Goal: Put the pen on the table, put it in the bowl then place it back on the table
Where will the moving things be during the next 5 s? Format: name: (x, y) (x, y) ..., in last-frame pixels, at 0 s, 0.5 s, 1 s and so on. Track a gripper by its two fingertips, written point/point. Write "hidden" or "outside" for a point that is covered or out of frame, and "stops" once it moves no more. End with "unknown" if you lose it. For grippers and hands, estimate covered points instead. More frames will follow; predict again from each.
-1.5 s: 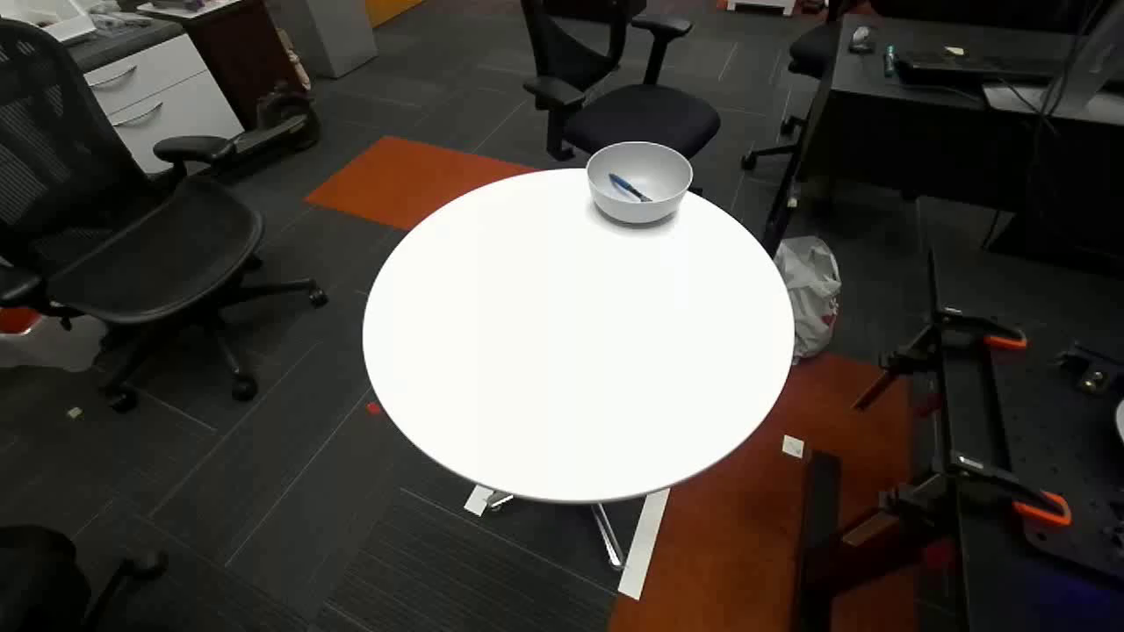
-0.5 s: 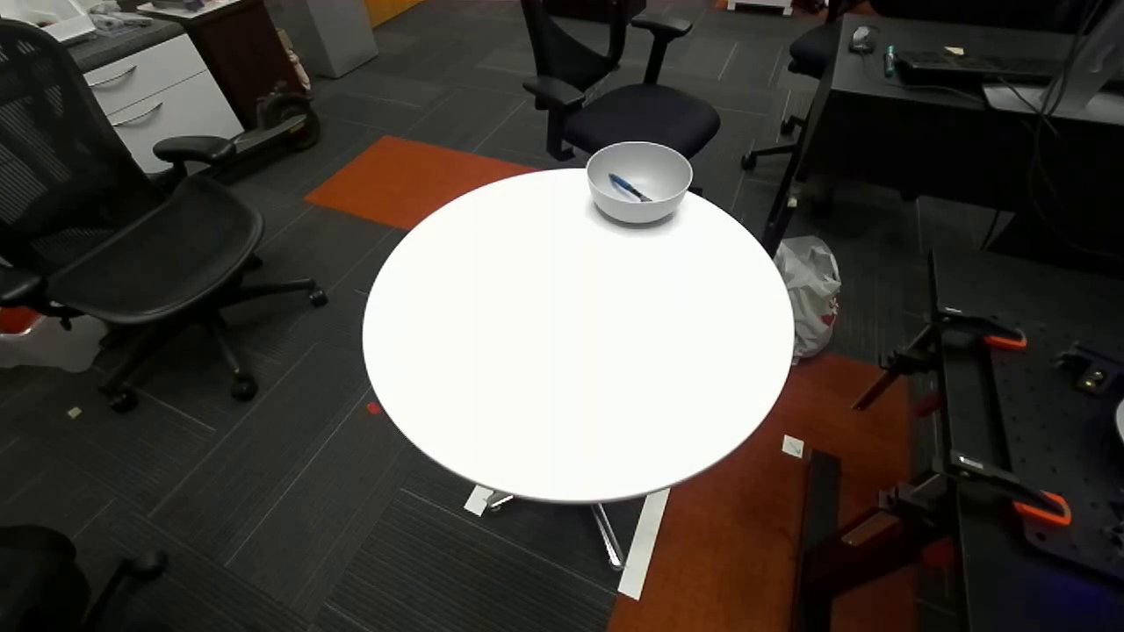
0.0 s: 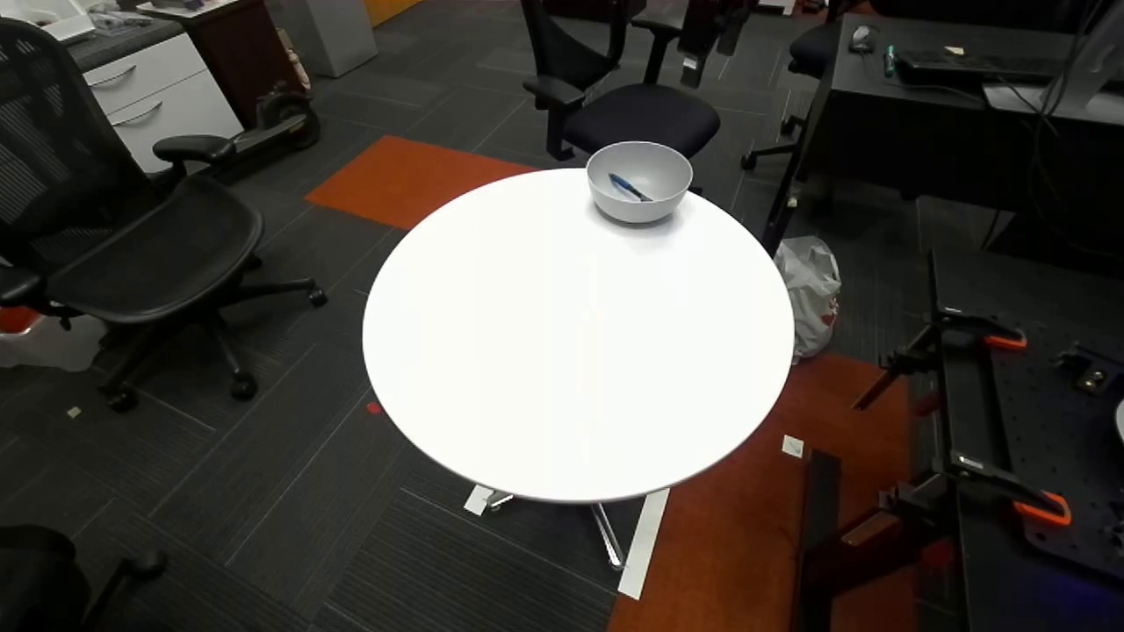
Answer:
blue pen: (630, 190) (630, 190) (630, 190) (630, 190) (630, 190) (630, 190) (632, 190) (636, 180) (636, 149) (622, 150) (593, 187)
gripper: (724, 49)/(693, 80) (697, 107)/(661, 133) (681, 144)/(645, 167) (670, 153)/(633, 175) (661, 161)/(623, 182) (654, 165)/(617, 186) (645, 169)/(616, 185) (633, 176)/(625, 181) (623, 165)/(618, 168) (594, 90)/(589, 94) (534, 142)/(530, 147)

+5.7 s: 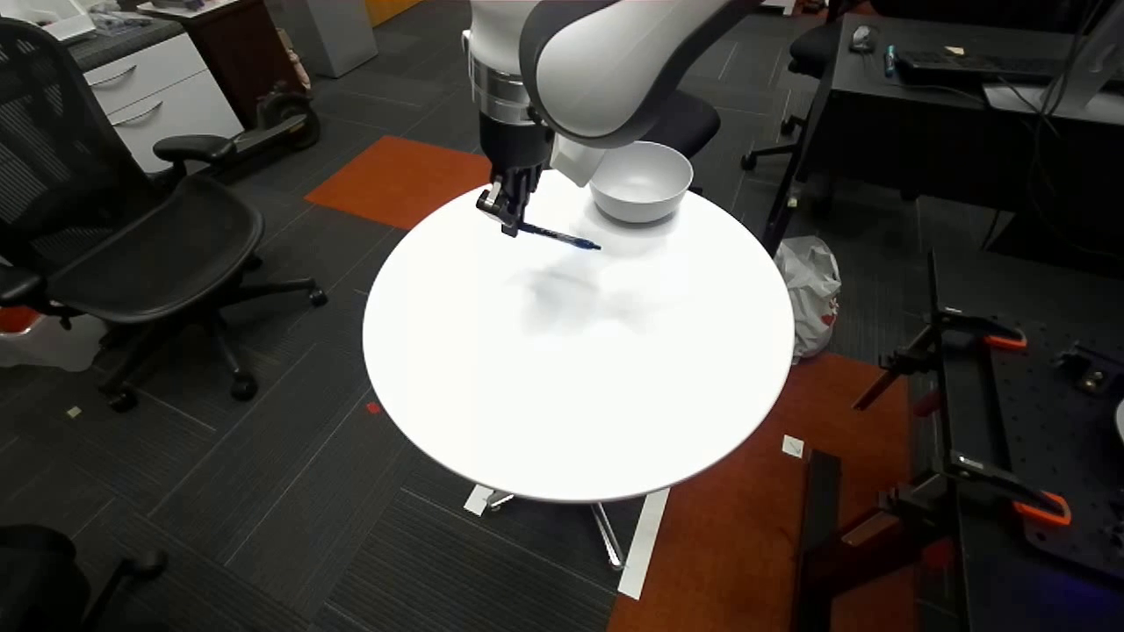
blue pen: (553, 235) (555, 271) (557, 302) (557, 302) (557, 302) (557, 302) (557, 302) (557, 300) (557, 293) (556, 272) (554, 222)
gripper: (514, 225)/(509, 232) (525, 216)/(505, 246) (535, 214)/(513, 260) (545, 232)/(540, 277) (557, 237)/(557, 281) (554, 243)/(556, 288) (552, 247)/(553, 292) (549, 256)/(550, 300) (550, 267)/(551, 302) (545, 281)/(546, 290) (543, 260)/(542, 266)

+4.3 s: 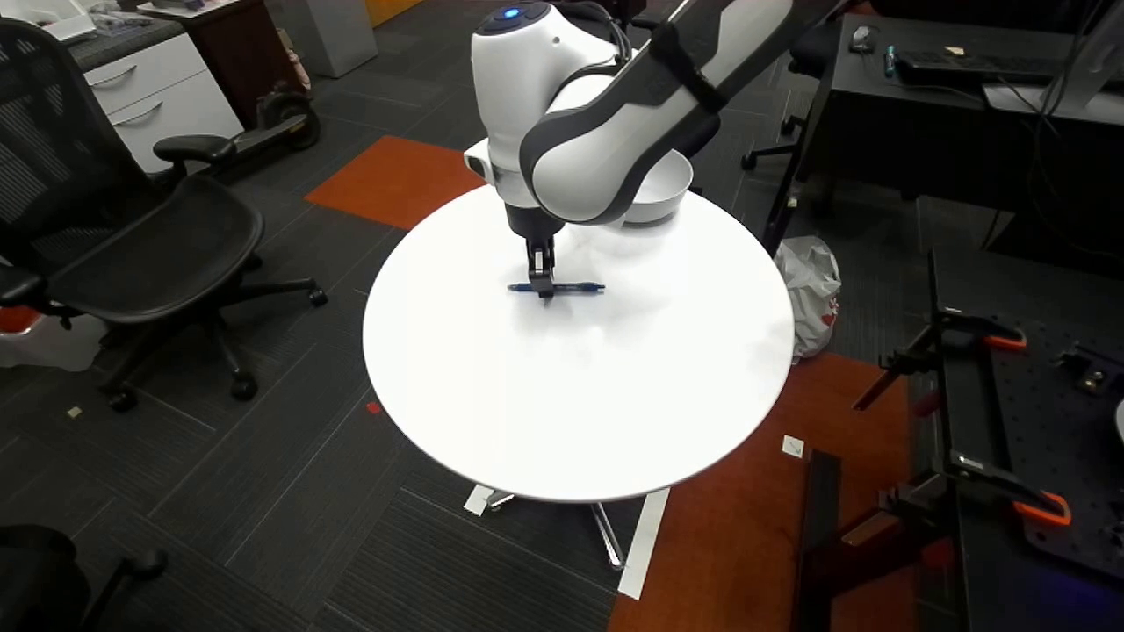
blue pen: (557, 288) (555, 239) (553, 190) (589, 158) (626, 127) (635, 152) (639, 186) stops
gripper: (546, 276)/(546, 295) (546, 279)/(546, 285) (541, 189)/(540, 195) (575, 124)/(572, 129) (618, 121)/(617, 126) (630, 111)/(624, 134) (632, 103)/(622, 140) (634, 122)/(626, 158) (643, 141)/(634, 176) (642, 152)/(634, 187) (636, 158)/(628, 192)

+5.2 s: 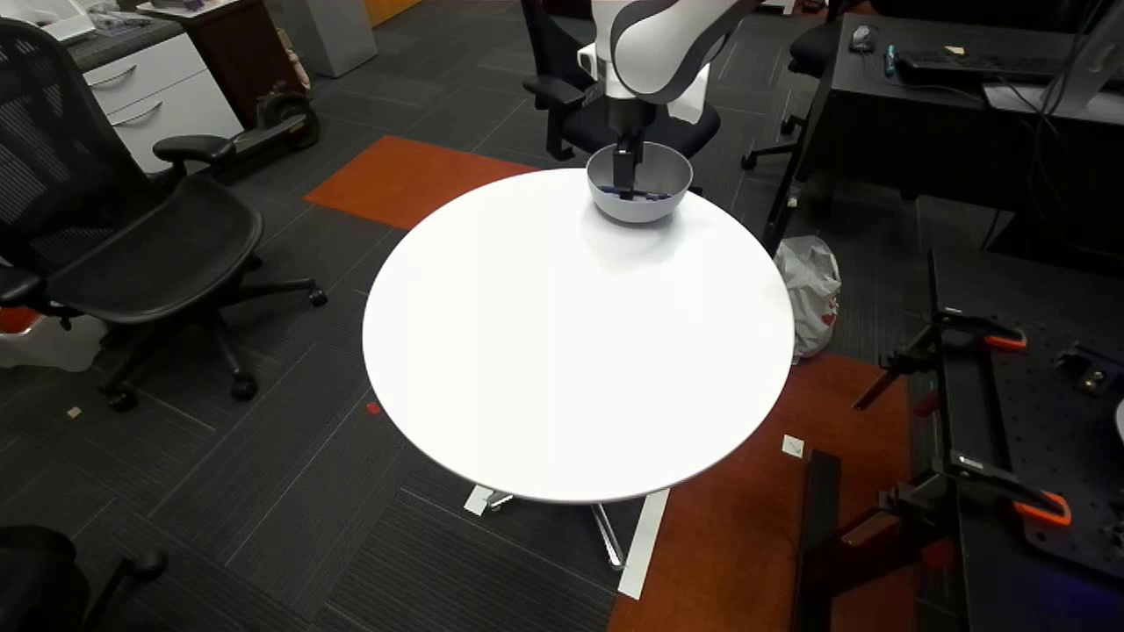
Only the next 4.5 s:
blue pen: (634, 193) (636, 190) (638, 186) (634, 164) (630, 139) (628, 161) (649, 215) (671, 260) (668, 288) (668, 303)
gripper: (636, 162)/(628, 196) (632, 175)/(627, 199) (627, 185)/(626, 190) (624, 174)/(623, 179) (617, 138)/(616, 143) (607, 158)/(607, 164) (638, 226)/(639, 233) (650, 260)/(651, 267) (653, 252)/(657, 273) (650, 222)/(658, 268)

